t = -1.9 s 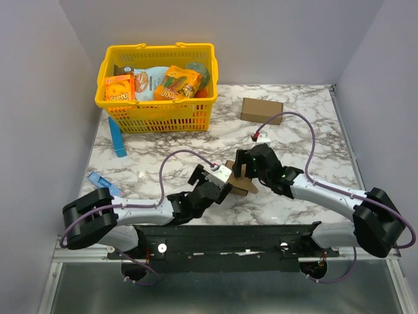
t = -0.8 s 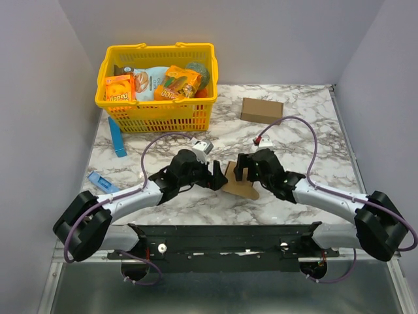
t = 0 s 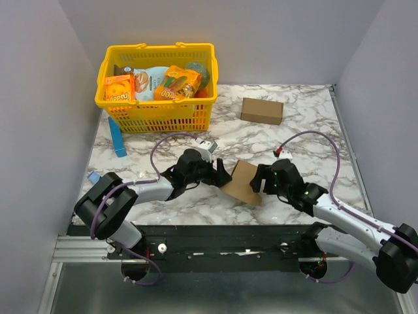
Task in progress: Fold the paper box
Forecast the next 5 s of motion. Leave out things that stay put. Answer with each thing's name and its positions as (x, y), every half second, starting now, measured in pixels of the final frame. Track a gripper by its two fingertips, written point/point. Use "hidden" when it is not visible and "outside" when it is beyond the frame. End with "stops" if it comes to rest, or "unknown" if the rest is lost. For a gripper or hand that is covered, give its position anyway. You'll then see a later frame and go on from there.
small brown cardboard box with flaps: (244, 182) (244, 181) (244, 181) (244, 182) (244, 183) (244, 180) (244, 177) (244, 175) (244, 175) (240, 170) (230, 161)
robot's left gripper: (219, 172)/(232, 177) (225, 174)/(231, 176) (217, 167)/(231, 174) (207, 179)/(221, 185) (204, 176)/(219, 182) (209, 175)/(222, 183) (219, 167)/(230, 176) (228, 166)/(234, 173) (229, 173)/(231, 175) (235, 179)/(235, 179) (227, 168)/(227, 168)
robot's right gripper: (252, 182)/(268, 183) (250, 183)/(266, 184) (247, 174)/(266, 168) (237, 184)/(253, 171) (237, 186)/(249, 169) (238, 183)/(249, 167) (239, 179)/(247, 166) (238, 179)/(247, 167) (240, 179)/(249, 167) (234, 181)/(247, 164) (234, 183)/(247, 163)

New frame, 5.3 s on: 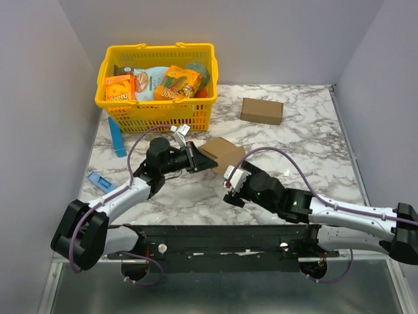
small brown cardboard box with flaps: (221, 155) (219, 163) (215, 169) (213, 170) (212, 169) (210, 169) (214, 175) (224, 178) (229, 177) (227, 174) (226, 173)
robot's left gripper: (217, 162)/(217, 162) (211, 169)/(211, 169) (210, 170)/(210, 170) (210, 172)/(210, 172) (210, 175)/(210, 175) (210, 176)/(210, 176) (177, 147)/(190, 145) (157, 151)/(175, 152) (157, 154)/(175, 155) (157, 155)/(176, 156) (163, 153)/(181, 157)
robot's right gripper: (229, 189)/(240, 168) (221, 184)/(232, 162) (216, 191)/(222, 168) (213, 186)/(221, 164) (212, 187)/(219, 165) (211, 182)/(215, 168) (220, 190)/(224, 176) (227, 190)/(231, 175) (227, 180)/(230, 168) (224, 181)/(228, 164) (217, 155)/(227, 134)

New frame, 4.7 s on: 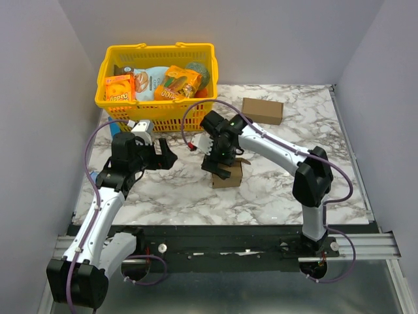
robot's left gripper: (158, 154)/(176, 156) (176, 156)/(192, 164) (197, 157)/(210, 170) (201, 159)/(210, 169) (202, 159)/(209, 166) (207, 163)/(207, 164) (210, 159)/(210, 159) (212, 159)/(212, 159) (214, 161)/(214, 161) (217, 162)/(217, 162) (219, 160)/(219, 160)
robot's right gripper: (222, 179)/(227, 159) (228, 142)/(244, 124) (244, 159)/(256, 149) (240, 161)/(249, 152) (242, 164)/(248, 157) (244, 162)/(246, 160) (246, 161)/(246, 161) stops

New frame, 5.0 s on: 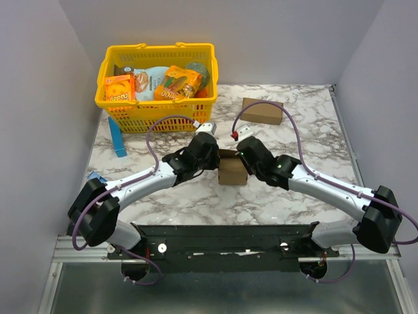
small brown cardboard box with flaps: (233, 167) (234, 168) (235, 169) (237, 170) (238, 170) (238, 169) (239, 169) (240, 169) (239, 170) (239, 171) (241, 174)
robot's left gripper: (219, 160)/(219, 160) (222, 163)/(222, 163) (222, 164)/(222, 164) (223, 165)/(223, 165) (224, 168)/(224, 168) (224, 168)/(224, 168) (224, 168)/(224, 168) (226, 168)/(226, 168) (226, 167)/(226, 167) (226, 167)/(226, 167) (220, 167)/(228, 169)
robot's right gripper: (249, 160)/(249, 160) (251, 161)/(251, 161) (252, 162)/(252, 162) (251, 163)/(251, 163) (249, 160)/(249, 160) (249, 160)/(249, 160) (249, 158)/(249, 158) (252, 161)/(252, 161) (253, 165)/(253, 165) (248, 169)/(267, 163) (246, 156)/(266, 152)

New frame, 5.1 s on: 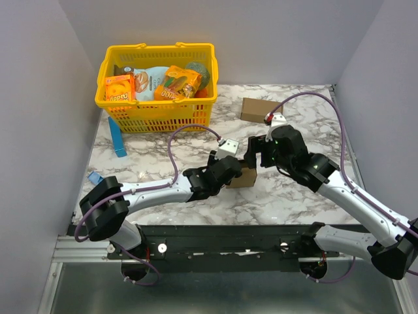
small brown cardboard box with flaps: (241, 174) (240, 175) (239, 176) (239, 176) (239, 177) (241, 180) (242, 181) (243, 182) (244, 182) (247, 181) (248, 180)
robot's left gripper: (217, 167)/(228, 170) (211, 166)/(230, 173) (211, 155)/(231, 157) (215, 156)/(232, 156) (221, 160)/(231, 159) (221, 170)/(225, 169) (217, 172)/(232, 171) (225, 179)/(236, 177) (228, 182)/(236, 182) (232, 182)/(239, 183) (234, 178)/(239, 179)
robot's right gripper: (245, 156)/(266, 151) (244, 155)/(265, 151) (243, 158)/(263, 156) (245, 155)/(264, 155) (247, 157)/(261, 157) (250, 162)/(258, 162) (251, 164)/(257, 164) (251, 165)/(257, 165) (252, 166)/(257, 166) (253, 166)/(263, 167) (253, 171)/(263, 171)

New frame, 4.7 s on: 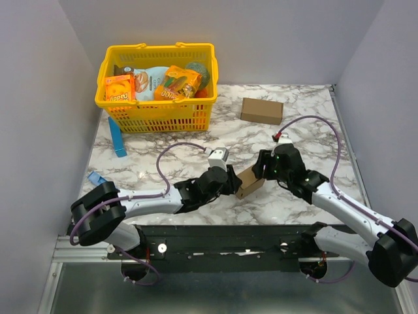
robot's left gripper: (233, 182)/(240, 182) (232, 173)/(236, 175) (233, 171)/(236, 172) (233, 171)/(236, 172) (233, 170)/(235, 171) (220, 162)/(237, 168) (224, 174)/(236, 175) (232, 176)/(234, 176) (232, 175)/(233, 175) (233, 176)/(235, 177) (233, 199)/(236, 201)
robot's right gripper: (253, 168)/(266, 167) (258, 170)/(266, 171) (261, 169)/(266, 170) (263, 170)/(265, 170) (262, 170)/(262, 170) (263, 170)/(263, 170) (263, 170)/(263, 170) (263, 170)/(263, 170) (261, 168)/(261, 168) (262, 170)/(262, 170) (265, 192)/(271, 194)

